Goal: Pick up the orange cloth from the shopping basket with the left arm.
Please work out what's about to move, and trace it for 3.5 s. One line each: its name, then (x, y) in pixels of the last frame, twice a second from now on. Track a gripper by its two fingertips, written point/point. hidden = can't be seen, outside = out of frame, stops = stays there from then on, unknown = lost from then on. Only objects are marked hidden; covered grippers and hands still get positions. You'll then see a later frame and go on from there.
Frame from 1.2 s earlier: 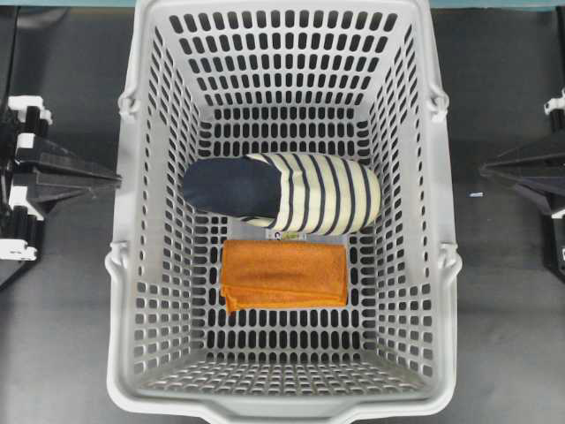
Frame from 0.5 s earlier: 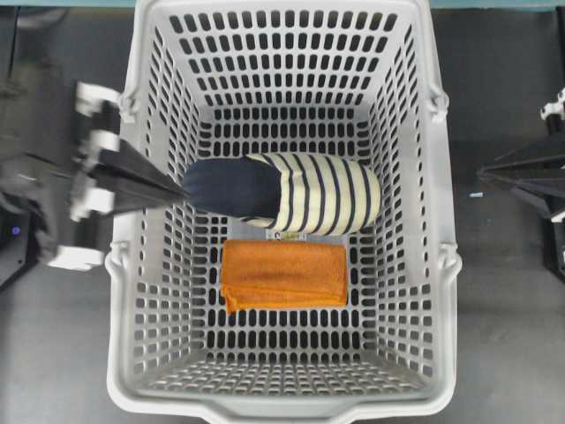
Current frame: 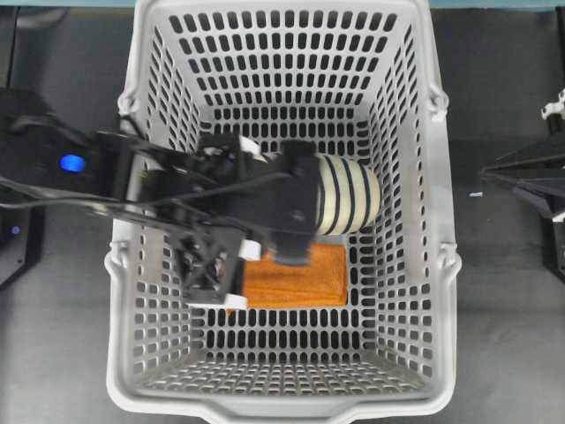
orange cloth: (283, 275) (283, 275) (283, 275) (283, 273) (283, 262) (282, 241) (276, 231) (276, 226)
robot's left gripper: (285, 236)/(284, 243) (303, 229)/(300, 301) (303, 246)/(301, 310) (299, 265)/(299, 292) (308, 258)/(307, 275) (320, 216)/(318, 240) (314, 213)/(312, 236) (315, 208)/(314, 232)

